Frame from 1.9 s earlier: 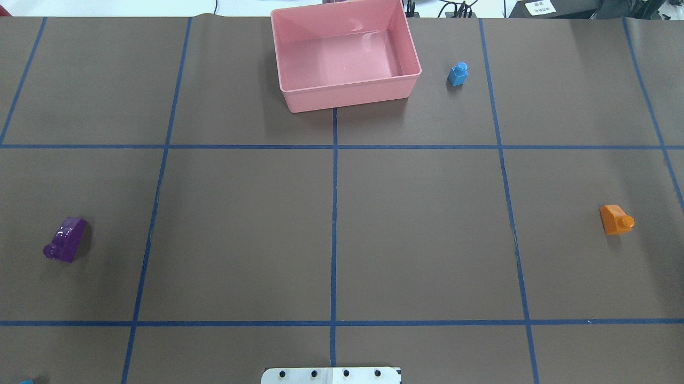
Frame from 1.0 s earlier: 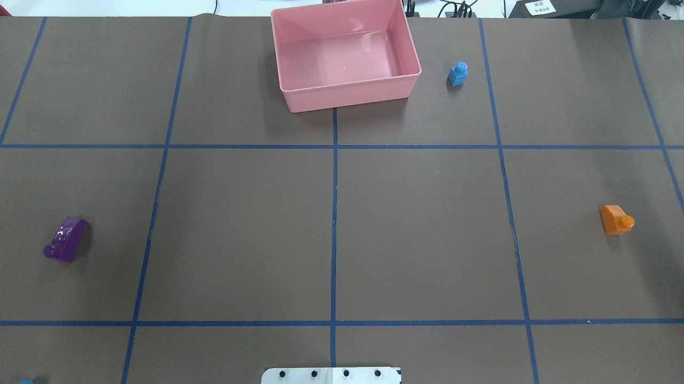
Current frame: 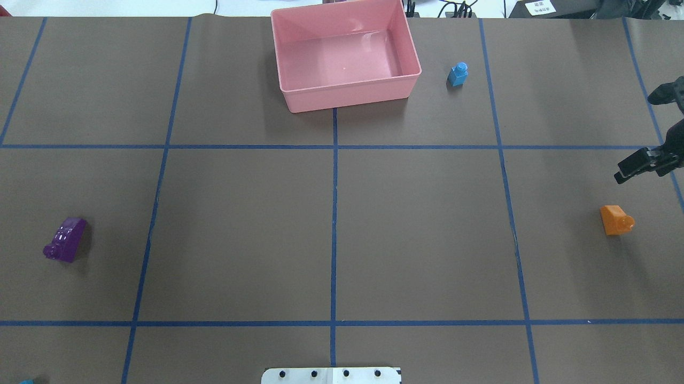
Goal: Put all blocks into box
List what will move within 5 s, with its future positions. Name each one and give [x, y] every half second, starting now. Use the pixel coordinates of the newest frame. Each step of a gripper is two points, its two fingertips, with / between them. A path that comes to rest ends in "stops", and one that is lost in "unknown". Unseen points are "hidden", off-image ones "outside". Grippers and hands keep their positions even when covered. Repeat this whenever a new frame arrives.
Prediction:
orange block: [617, 220] [617, 220] [616, 220] [612, 218] [621, 179] [612, 111] [556, 41] [498, 15] [452, 15] [406, 16] [366, 61]
purple block: [65, 239] [65, 239] [65, 239] [65, 239] [65, 239] [65, 239] [65, 239] [65, 238] [64, 232] [62, 225] [106, 163]
robot's left gripper: outside outside outside outside outside/[25, 131] [26, 194]/[66, 198] [49, 219]/[86, 225] [52, 229]/[84, 234] [60, 244]/[76, 247] [59, 241]/[74, 242] [104, 165]/[121, 164]
robot's right gripper: [619, 180]/[656, 173] [600, 205]/[636, 198] [600, 218]/[634, 211] [604, 222]/[617, 219] [611, 188]/[624, 186] [599, 112]/[614, 111] [538, 37]/[554, 38] [486, 15]/[503, 15] [445, 5]/[461, 5] [396, 12]/[410, 11] [365, 14]/[389, 13]

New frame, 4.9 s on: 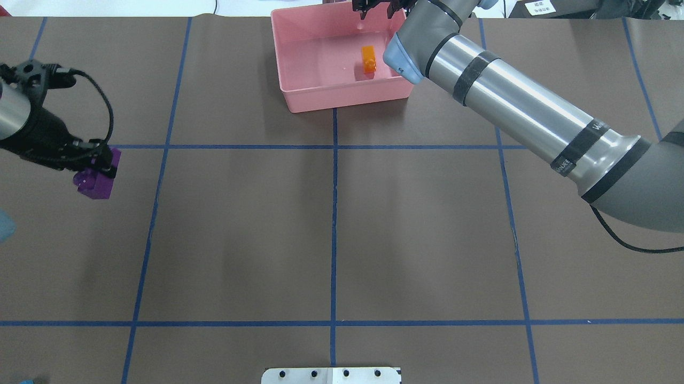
orange block: [369, 60] [349, 68] stops
purple block: [97, 173] [173, 92] [264, 20] [290, 5] [305, 14] [311, 22] [317, 30] [322, 56] [325, 70] stops
small blue block: hidden [457, 74] [457, 74] [457, 74] [457, 74] [457, 74] [459, 74] [466, 61] [453, 43] [425, 25] [397, 11]
robot's left gripper: [97, 175]/[113, 175] [179, 85]/[196, 81] [260, 20]/[276, 14] outside [299, 11]/[313, 6] [307, 22]/[322, 18] [309, 25]/[324, 21] [312, 30]/[327, 26] [306, 26]/[337, 16] [271, 22]/[313, 14] [153, 84]/[201, 88]
robot's right gripper: [366, 16]/[388, 16] outside [476, 27]/[513, 17] [472, 63]/[506, 53] [448, 75]/[480, 62] [448, 84]/[478, 72] [447, 87]/[472, 77] [458, 74]/[470, 70] [454, 39]/[467, 35] [419, 12]/[433, 10] [389, 19]/[403, 17]

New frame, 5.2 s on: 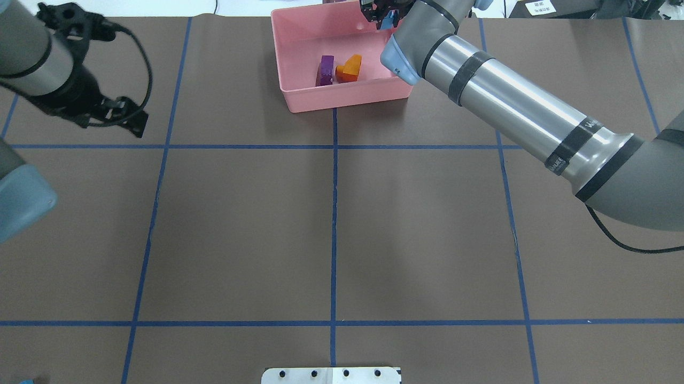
small blue block: [388, 18] [379, 35] [368, 61] stops
long blue block: [26, 383] [26, 383] [26, 383] [26, 383] [26, 383] [26, 383] [26, 383] [26, 383] [26, 383] [39, 382] [51, 379]
robot's left gripper: [95, 121]/[145, 129] [1, 186]/[53, 202] outside outside/[1, 325] outside/[23, 360] outside/[10, 382] outside outside outside outside outside
robot's right gripper: [381, 26]/[395, 24] [375, 33]/[389, 31] [365, 27]/[399, 24] [388, 36]/[429, 33] [452, 84]/[497, 80] [518, 129]/[567, 119] [562, 148]/[610, 134] [590, 154]/[638, 138] [608, 151]/[656, 133] [624, 146]/[672, 128] [681, 153]/outside

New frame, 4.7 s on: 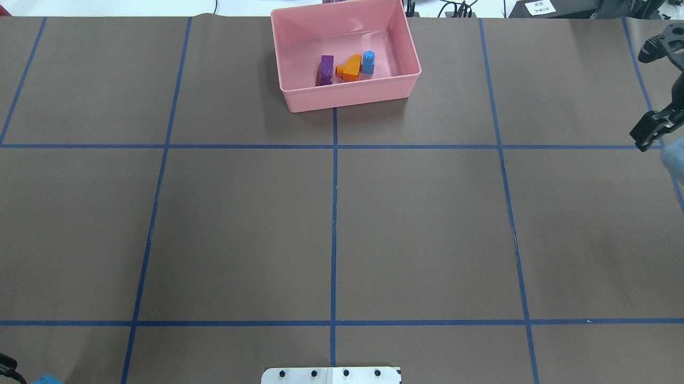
long blue block: [46, 382] [54, 378] [106, 308] [164, 232] hidden hidden hidden hidden [333, 26] [335, 43] [335, 51]
robot's left gripper: outside outside [74, 348]/[86, 350] [155, 238]/[169, 237] [232, 117]/[246, 112] outside outside [325, 3]/outside [326, 12]/[338, 7] [317, 13]/outside [312, 14]/[352, 1]
robot's right gripper: [639, 147]/outside outside outside outside outside outside outside outside outside outside outside

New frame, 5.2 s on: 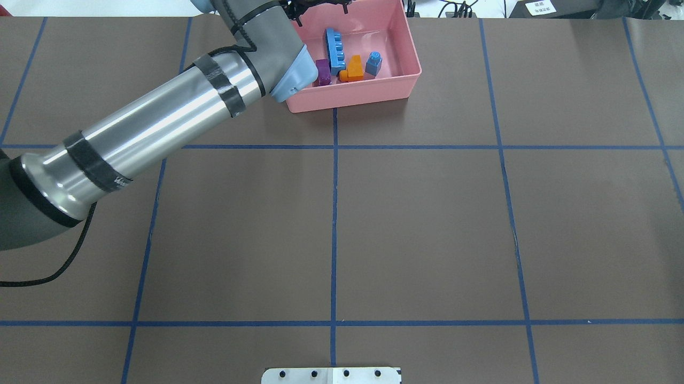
small blue block: [373, 63] [373, 63] [373, 63] [373, 63] [379, 64] [388, 65] stops
green block: hidden hidden [580, 41] [475, 30] [413, 34] [380, 45] [371, 34] [379, 35] stops
robot's left gripper: [300, 21]/[341, 10] [241, 53]/[282, 45] [150, 64]/[194, 63] [46, 104]/[92, 110] outside outside outside outside outside outside outside
robot's right gripper: outside outside [606, 38]/[622, 34] [457, 23]/[473, 23] [389, 7]/[404, 7] [370, 5]/[385, 5] outside outside [673, 52]/outside outside outside

